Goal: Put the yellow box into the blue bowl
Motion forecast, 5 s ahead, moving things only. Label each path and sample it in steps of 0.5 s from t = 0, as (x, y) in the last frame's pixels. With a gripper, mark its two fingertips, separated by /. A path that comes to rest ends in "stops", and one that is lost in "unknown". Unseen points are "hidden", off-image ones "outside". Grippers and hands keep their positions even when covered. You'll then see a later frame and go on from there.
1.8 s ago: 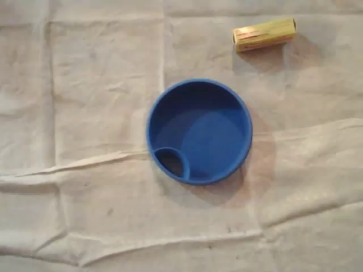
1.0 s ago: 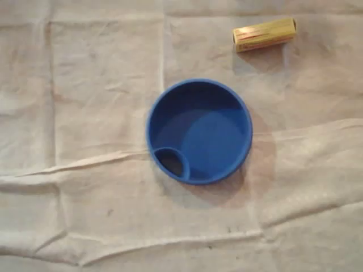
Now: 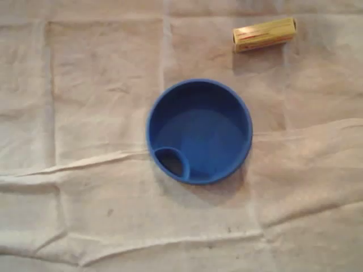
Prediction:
black gripper: outside outside outside outside outside (297, 29)/(292, 9) (297, 39)/(289, 13) (293, 38)/(284, 11) (297, 38)/(287, 10) (301, 40)/(290, 11) (300, 41)/(289, 12)

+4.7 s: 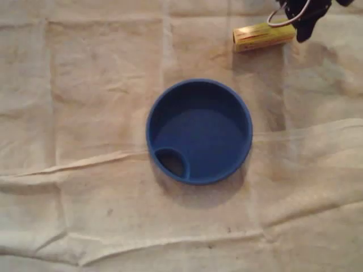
yellow box: (264, 35) (264, 35) (264, 35) (264, 35) (264, 35) (263, 31) (263, 28) (237, 54) (211, 80) (206, 106) (206, 133)
black gripper: (301, 41)/(290, 12) (299, 41)/(288, 12) (297, 42)/(286, 13) (296, 42)/(285, 14) (296, 42)/(285, 14) (292, 34)/(285, 13) (289, 27)/(284, 12) (265, 54)/(262, 39) (241, 81)/(240, 66) (228, 110)/(229, 91) (217, 140)/(220, 115)

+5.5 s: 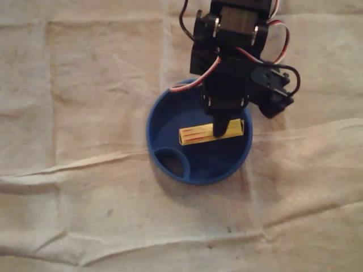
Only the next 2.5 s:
black gripper: (218, 136)/(221, 111) (218, 115)/(222, 93) (227, 70)/(230, 51) (240, 6)/(243, 3) outside outside

